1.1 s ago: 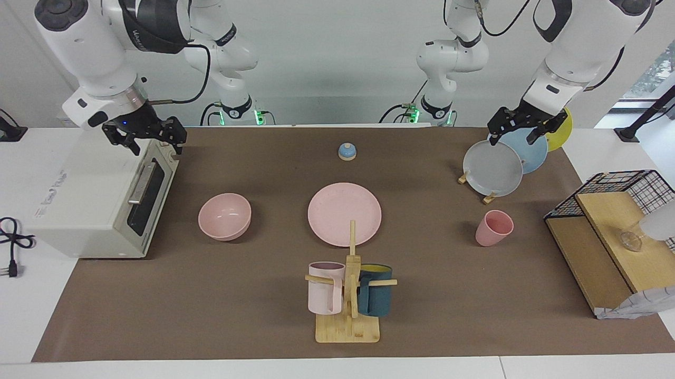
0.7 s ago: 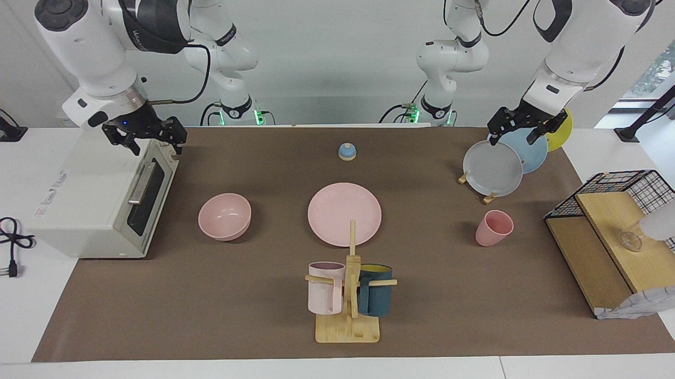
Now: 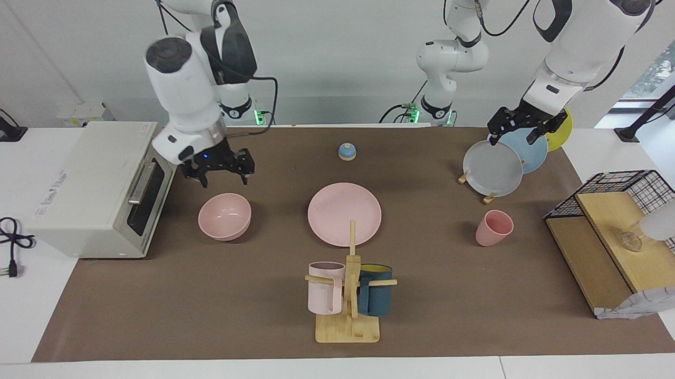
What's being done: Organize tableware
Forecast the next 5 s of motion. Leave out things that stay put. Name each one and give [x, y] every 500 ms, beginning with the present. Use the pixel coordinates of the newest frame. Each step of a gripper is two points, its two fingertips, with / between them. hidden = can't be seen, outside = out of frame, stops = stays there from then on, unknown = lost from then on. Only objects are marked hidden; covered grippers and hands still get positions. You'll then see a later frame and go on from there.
pink bowl: [225, 217] [225, 217] [225, 217] [240, 208] [326, 192] [345, 199] stops
pink cup: [494, 227] [494, 227] [494, 227] [494, 227] [494, 227] [494, 227] [494, 227] [495, 229] [498, 230] [473, 223] [425, 212]
robot's left gripper: [495, 143]/[529, 142] [494, 143]/[528, 142] [493, 142]/[528, 141] [494, 142]/[528, 141] [488, 186]/[521, 185] [477, 226]/[507, 224] [475, 230]/[504, 227] [477, 234]/[490, 232] [488, 231]/[490, 230] [453, 187]/[454, 186] [351, 185]/[353, 185]
robot's right gripper: [232, 207]/[265, 204] [240, 214]/[269, 211] [247, 216]/[254, 215] [262, 208]/[263, 208] [352, 192]/[353, 192] [368, 203]/[370, 203] [365, 204]/[370, 204] [341, 203]/[364, 205] [253, 163]/[290, 163] [187, 157]/[225, 156] [173, 157]/[211, 157]

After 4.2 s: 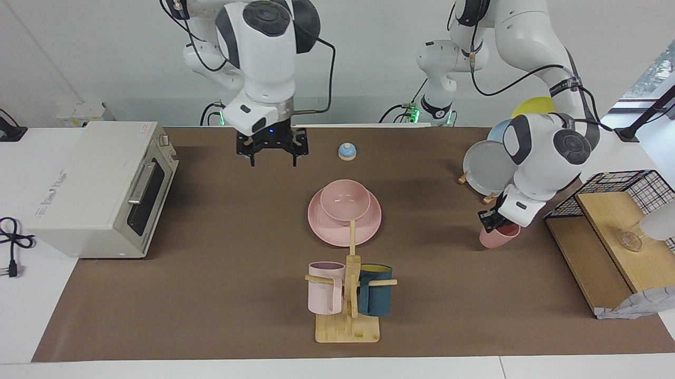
pink cup: [500, 230] [452, 218] [404, 207] [356, 196] [352, 197] [347, 197] stops
robot's left gripper: [491, 212]/[493, 212] [396, 181]/[398, 180] [346, 192]/[348, 192] [341, 198]/[342, 197] [335, 200]/[337, 199] [333, 201]/[335, 201] [330, 197]/[355, 191] [434, 160]/[465, 152] [505, 139]/[537, 137] [499, 138]/[533, 137] [506, 136]/[541, 134]
robot's right gripper: [217, 157]/[256, 156] [185, 156]/[224, 155] [162, 163]/[200, 162] [161, 159]/[198, 158] [155, 156]/[193, 155] [152, 159]/[189, 158] [148, 160]/[185, 160] [140, 158]/[177, 159] [137, 152]/[175, 153] stops

